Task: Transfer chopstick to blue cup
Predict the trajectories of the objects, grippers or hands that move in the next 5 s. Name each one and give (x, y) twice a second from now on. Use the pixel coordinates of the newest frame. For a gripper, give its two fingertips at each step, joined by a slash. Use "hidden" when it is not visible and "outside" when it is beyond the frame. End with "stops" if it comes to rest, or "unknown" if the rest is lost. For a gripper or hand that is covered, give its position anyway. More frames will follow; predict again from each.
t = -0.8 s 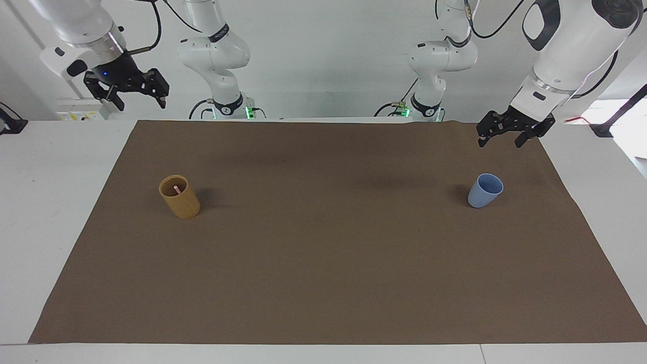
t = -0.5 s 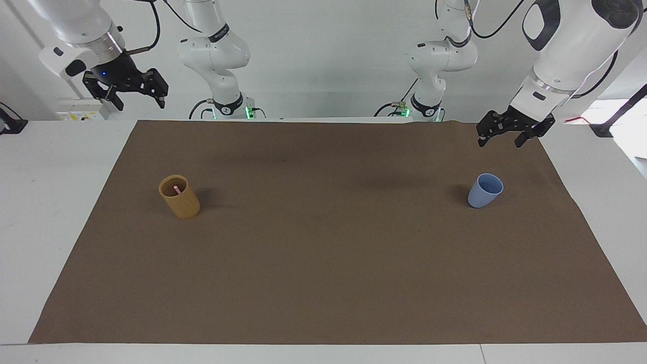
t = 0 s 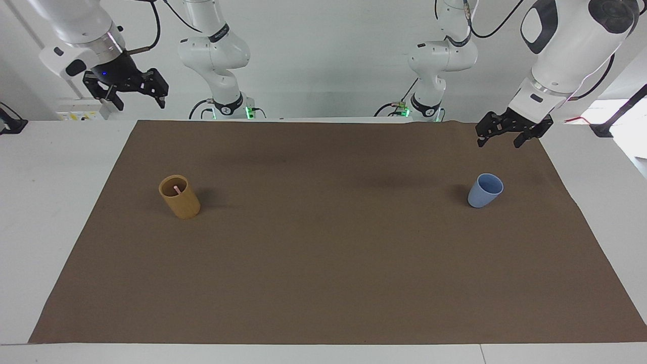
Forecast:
blue cup: (485, 190) (485, 190) (485, 190) (485, 190) (487, 185) (474, 177) (377, 164) (347, 171) (323, 177) stops
pink chopstick: (184, 199) (184, 199) (184, 199) (184, 199) (184, 199) (184, 199) (184, 199) (184, 199) (184, 199) (181, 198) (168, 182)
robot's left gripper: (482, 144)/(516, 145) (486, 168)/(516, 167) (500, 184)/(527, 182) (493, 183)/(518, 182) (496, 184)/(503, 184) (490, 171)/(491, 171) (383, 153)/(384, 153) (333, 163)/(334, 163) (332, 169)/(333, 168) (322, 169)/(339, 164) (329, 164)/(354, 156)
robot's right gripper: (123, 107)/(162, 106) (124, 108)/(163, 106) (127, 118)/(166, 114) (133, 132)/(171, 126) (144, 154)/(179, 143) (153, 187)/(185, 173) (162, 197)/(186, 185) (168, 197)/(185, 189) (174, 198)/(187, 191) (178, 195)/(181, 194) (170, 185)/(173, 184)

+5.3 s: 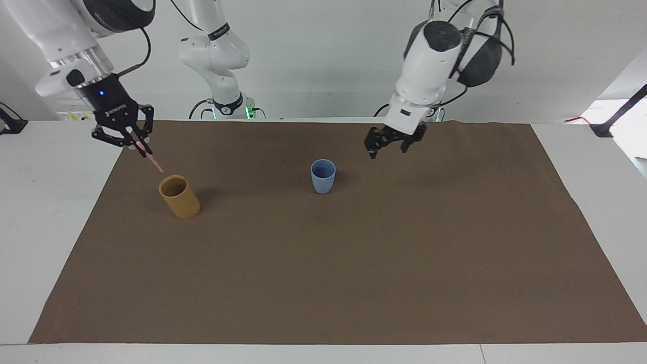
pink chopstick: (150, 156) (207, 127) (288, 124) (325, 149) (326, 164) (326, 168) (328, 170) (336, 171) stops
robot's left gripper: (380, 157)/(409, 151) (479, 157)/(512, 155) (504, 156)/(541, 153) (508, 158)/(543, 154) (523, 157)/(557, 152) (513, 157)/(544, 154) (518, 156)/(551, 156) stops
robot's right gripper: (145, 153)/(149, 151) (205, 130)/(209, 129) (287, 121)/(290, 120) (326, 148)/(329, 147) (326, 161)/(330, 160) (324, 167)/(327, 166) (300, 167)/(328, 162) (188, 133)/(227, 135) (116, 104)/(156, 106) (127, 103)/(167, 104) (128, 104)/(167, 105)

